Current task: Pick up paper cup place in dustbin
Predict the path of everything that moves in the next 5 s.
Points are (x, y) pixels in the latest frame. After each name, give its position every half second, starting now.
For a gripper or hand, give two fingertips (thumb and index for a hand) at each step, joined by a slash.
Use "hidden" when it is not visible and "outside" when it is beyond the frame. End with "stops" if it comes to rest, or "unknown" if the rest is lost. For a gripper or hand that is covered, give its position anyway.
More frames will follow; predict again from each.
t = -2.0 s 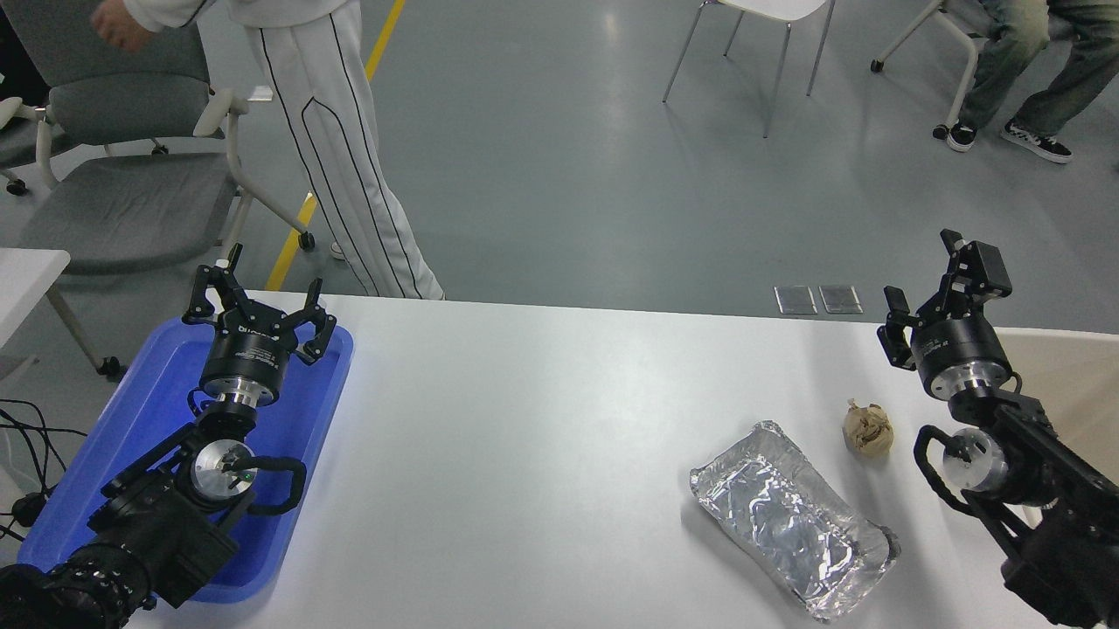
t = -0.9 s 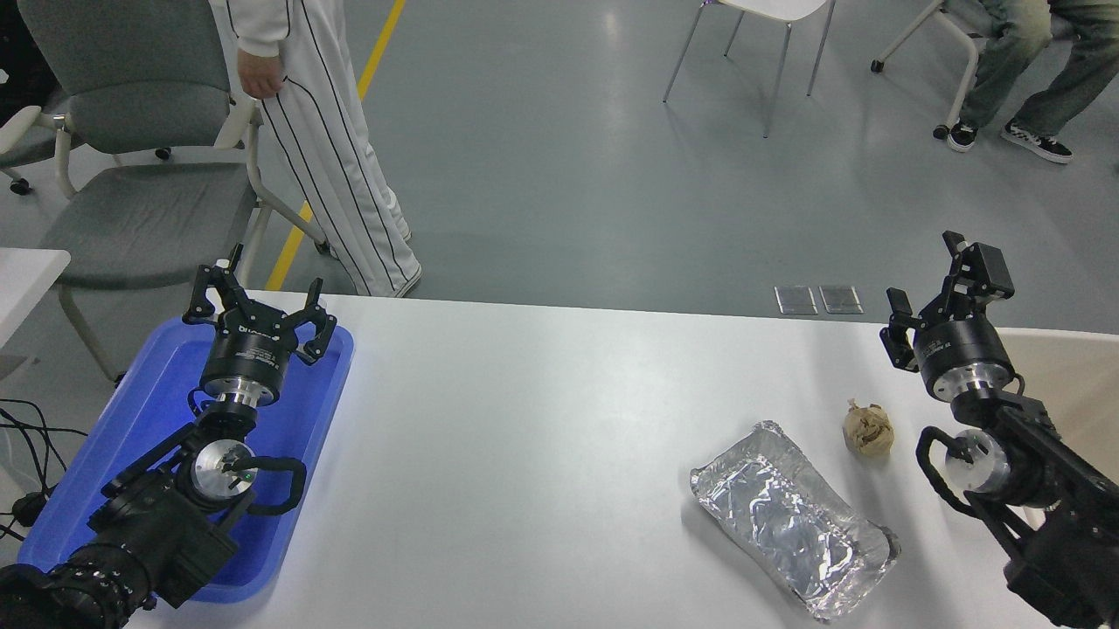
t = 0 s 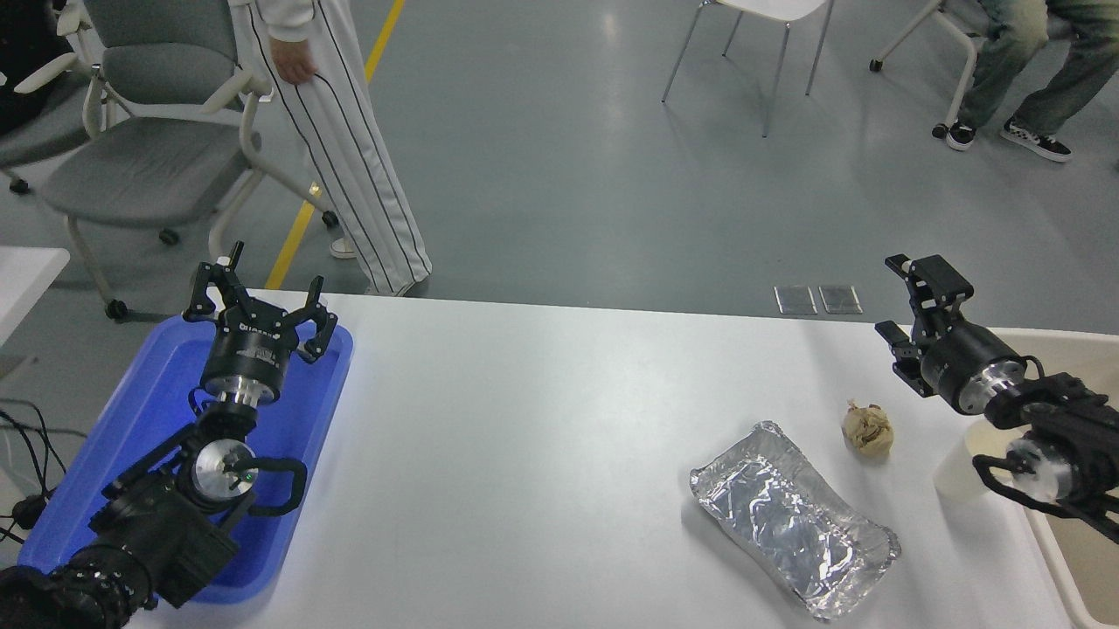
human hand on the left: outside outside outside (101, 41)/(99, 58) (14, 89)/(17, 103) outside outside outside outside outside outside
human hand on the right: (282, 75)/(296, 84) (250, 77)/(264, 86) (236, 116)/(250, 127) (239, 155)/(253, 168) (217, 150)/(233, 161) (194, 180)/(208, 188) (219, 176)/(228, 183) (217, 201)/(226, 209) (193, 164)/(199, 178) (143, 115)/(147, 131) (132, 140)/(137, 155)
robot's right gripper: (889, 265)/(884, 325) (880, 301)/(912, 350) (875, 318)/(933, 353) (915, 333)/(998, 357) (938, 284)/(1034, 285) (932, 249)/(1031, 242) (964, 269)/(1064, 268) (1051, 345)/outside (1032, 403)/outside (1021, 415)/(1105, 434) (1004, 435)/(1084, 455)

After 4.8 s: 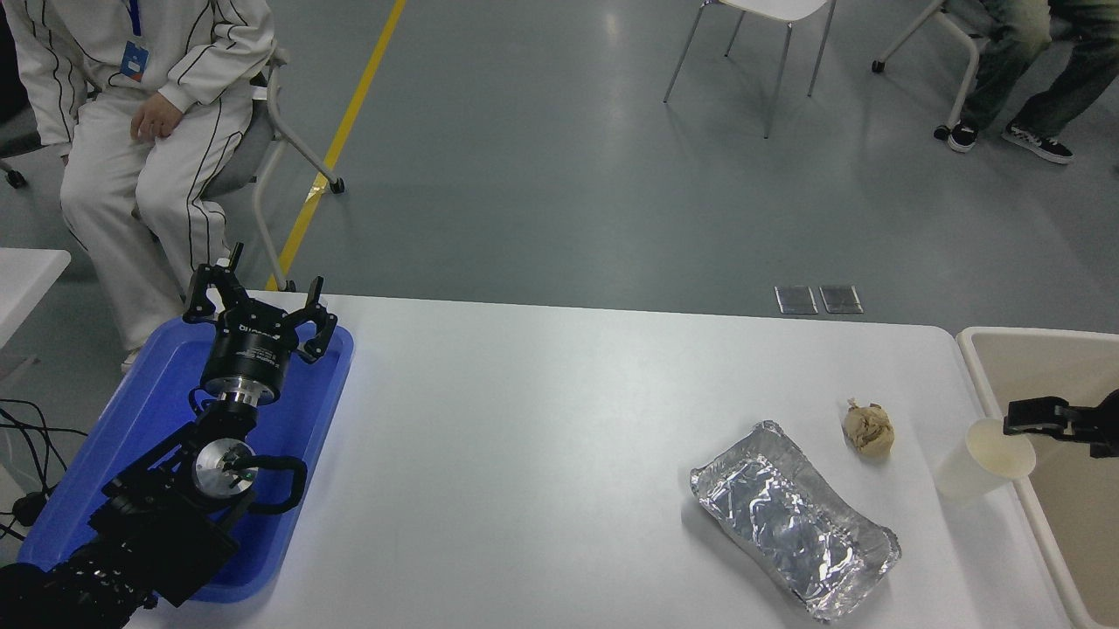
white paper cup: (983, 461) (983, 461) (982, 461) (967, 463) (974, 457) (983, 447) (1007, 416) (1040, 377) (1074, 356) (1108, 355) hidden
human hand on the left: outside outside (32, 221)/(25, 244) (58, 190)/(42, 208) (65, 184)/(48, 201) (72, 177)/(54, 194) (79, 171)/(62, 187) stops
human hand on the right: (133, 128)/(138, 142) (131, 162)/(134, 178) (115, 193)/(119, 210) (121, 215)/(126, 236) (123, 208)/(128, 229) (126, 201)/(131, 222) stops
robot's right gripper: (1014, 429)/(1096, 448) (993, 444)/(1062, 461) (1005, 455)/(1026, 461) (1010, 475)/(1010, 475) (1006, 477)/(1006, 477) (1030, 451)/(1030, 451) (1058, 418)/(1058, 418) (1101, 367)/(1101, 367) outside outside outside

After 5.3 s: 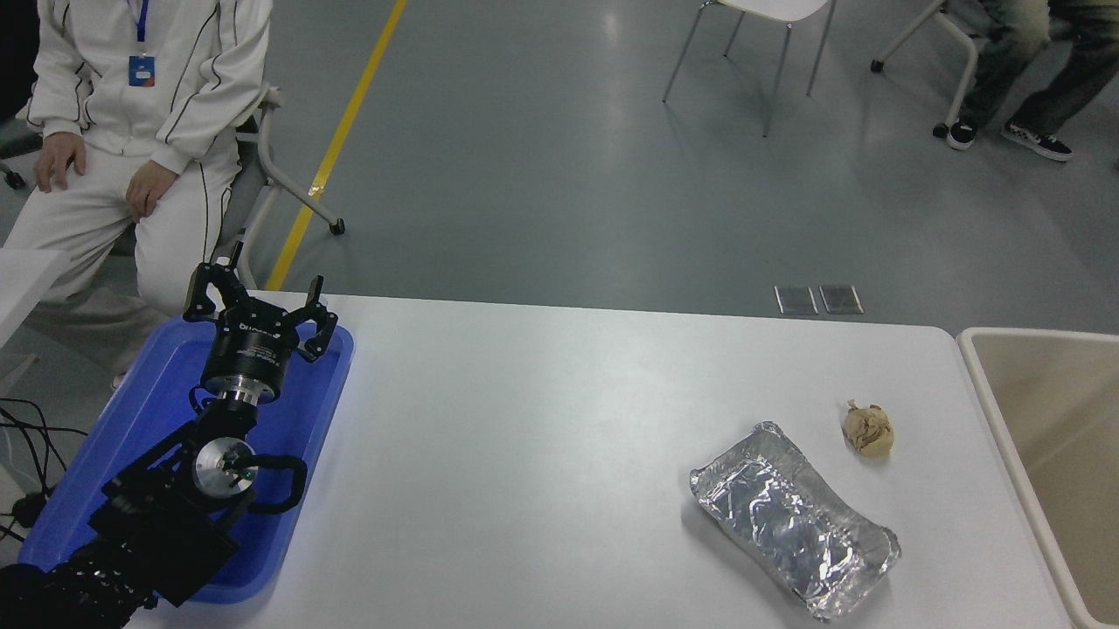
robot's right gripper: outside outside outside outside outside outside outside outside outside (1020, 323)/outside (889, 280)/(986, 273)

